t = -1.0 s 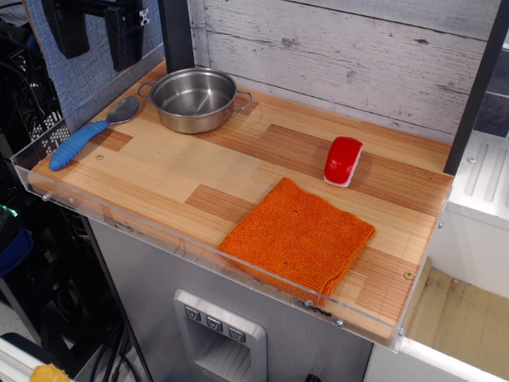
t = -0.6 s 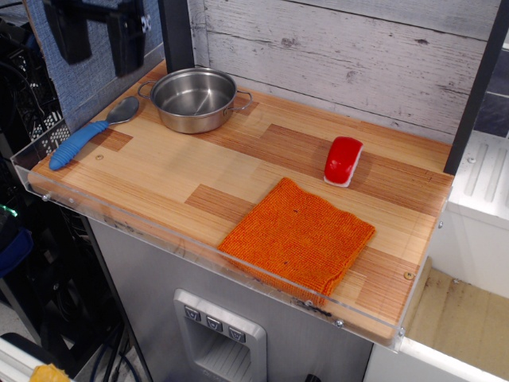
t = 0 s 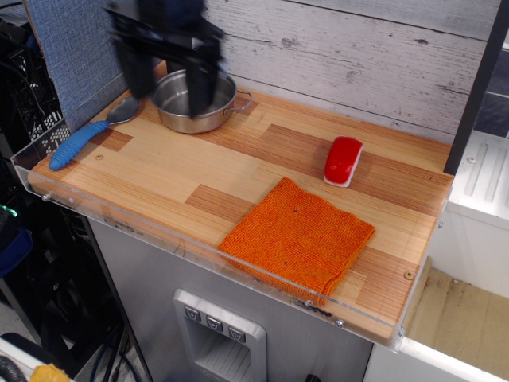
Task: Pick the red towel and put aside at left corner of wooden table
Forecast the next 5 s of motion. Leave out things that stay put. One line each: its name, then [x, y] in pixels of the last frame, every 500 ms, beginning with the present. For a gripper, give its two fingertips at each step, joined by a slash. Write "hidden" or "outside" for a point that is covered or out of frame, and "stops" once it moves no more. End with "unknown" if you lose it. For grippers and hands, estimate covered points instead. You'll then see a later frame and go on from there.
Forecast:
orange-red towel: [298, 240] [298, 240] [298, 240] [298, 240] [298, 240] [297, 237] [268, 225] [206, 201] [147, 176] [143, 177] [150, 181]
black robot gripper: [142, 95]/[200, 114] [202, 163]/[262, 187] [244, 220]/[305, 244] [254, 231]/[312, 257] [270, 243]/[323, 268] [268, 239]/[319, 265] [240, 228]/[290, 253] [179, 206]/[227, 224] [121, 181]/[166, 193] [116, 170]/[160, 188] [121, 134]/[167, 153]

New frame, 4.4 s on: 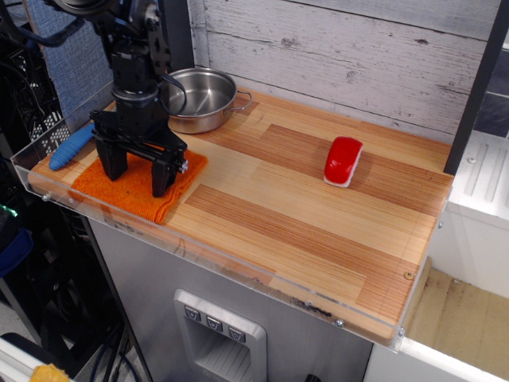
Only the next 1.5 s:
orange-red towel: [142, 177] [149, 180] [155, 183] [158, 185]
black robot gripper: [115, 177]/[159, 195] [120, 141]/[166, 160] [125, 105]/[172, 125] [125, 83]/[173, 105]

